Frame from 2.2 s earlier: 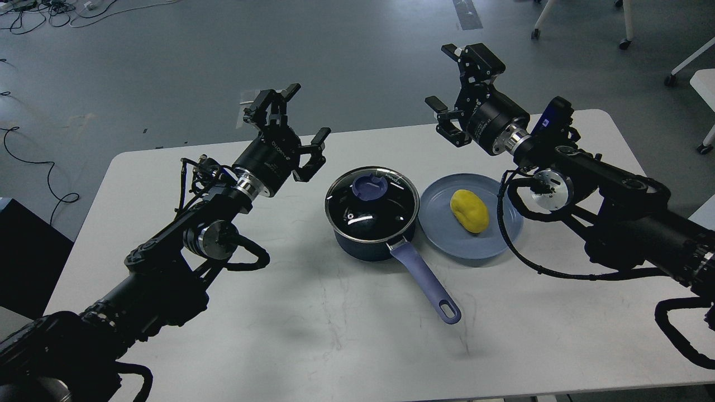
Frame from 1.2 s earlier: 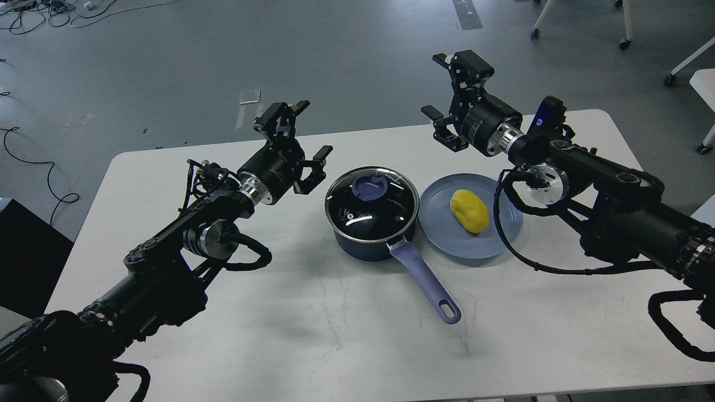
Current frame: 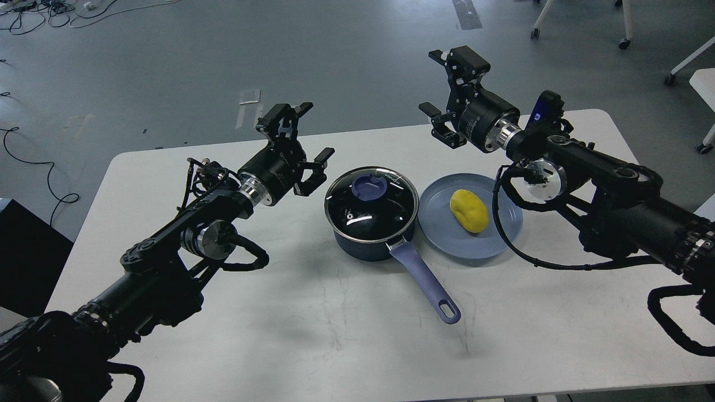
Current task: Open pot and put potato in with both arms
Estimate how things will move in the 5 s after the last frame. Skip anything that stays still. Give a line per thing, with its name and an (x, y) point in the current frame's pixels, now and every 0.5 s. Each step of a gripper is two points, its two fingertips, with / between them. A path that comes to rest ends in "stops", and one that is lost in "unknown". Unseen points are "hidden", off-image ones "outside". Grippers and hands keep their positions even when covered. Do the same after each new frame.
robot's left gripper: (311, 101)/(333, 143) (358, 85)/(345, 106) (434, 171)/(403, 140) (433, 190)/(405, 154) (409, 186)/(380, 152) (406, 187)/(377, 154) (402, 186)/(373, 154) (401, 195)/(372, 162) (401, 198)/(373, 167) (398, 200)/(377, 177) (394, 194)/(381, 178)
robot's right gripper: (429, 54)/(418, 103) (472, 51)/(456, 99) (524, 73)/(504, 118) (537, 74)/(517, 119) (538, 75)/(517, 120) (538, 75)/(518, 120) (537, 71)/(516, 116) (538, 71)/(517, 116) (543, 69)/(523, 115) (543, 71)/(522, 116) (543, 75)/(524, 121)

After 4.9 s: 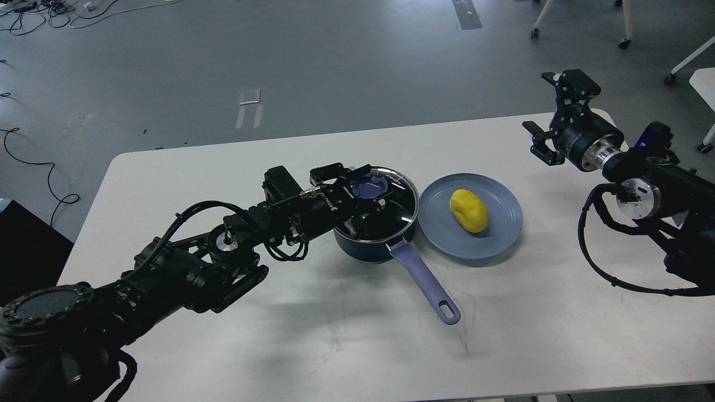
glass lid with blue knob: (372, 204) (336, 207) (287, 211) (238, 215) (255, 236) (269, 246) stops
robot's left gripper: (396, 195)/(381, 178) (387, 188)/(373, 172) (310, 177)/(296, 161) (258, 202)/(242, 190) (278, 227)/(263, 216) (288, 233)/(268, 218) (292, 241)/(266, 223) (286, 231)/(255, 216) (273, 209)/(241, 196) (228, 29)/(223, 64) (283, 44)/(302, 92)
robot's right gripper: (543, 74)/(523, 119) (544, 77)/(524, 122) (540, 75)/(521, 120) (545, 78)/(526, 123) (551, 75)/(531, 120) (554, 74)/(534, 120) (561, 74)/(541, 119) (564, 73)/(544, 118) (562, 72)/(542, 117) (539, 62)/(530, 108) (480, 129)/(507, 139)

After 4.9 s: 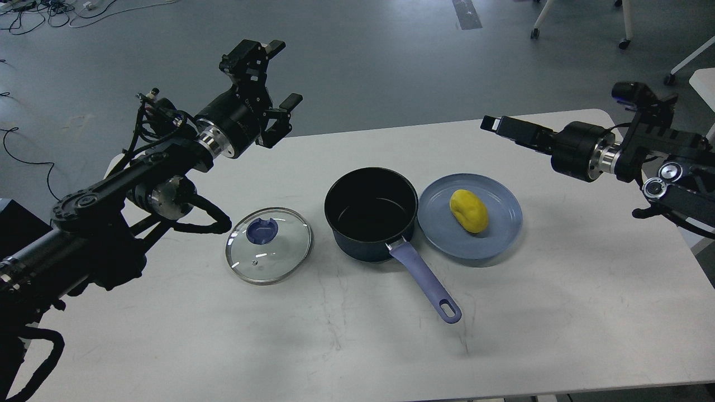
yellow potato: (469, 211) (469, 211) (469, 211) (469, 211) (467, 208) (455, 182) (409, 153) (365, 206) (378, 200) stops
robot's left gripper: (279, 41)/(297, 90) (284, 53)/(305, 100) (280, 51)/(302, 97) (276, 51)/(298, 98) (269, 52)/(291, 98) (267, 51)/(288, 97) (268, 50)/(289, 96) (260, 47)/(281, 94) (250, 40)/(272, 86) (233, 55)/(261, 99) (234, 65)/(266, 110)
robot's right gripper: (482, 121)/(508, 135) (485, 176)/(516, 175) (462, 200)/(491, 189) (458, 211)/(484, 198) (458, 222)/(471, 215) (457, 198)/(457, 198) (380, 154)/(380, 154) (353, 212)/(379, 184) (366, 60)/(394, 82) (438, 37)/(424, 89) (435, 42)/(417, 94)

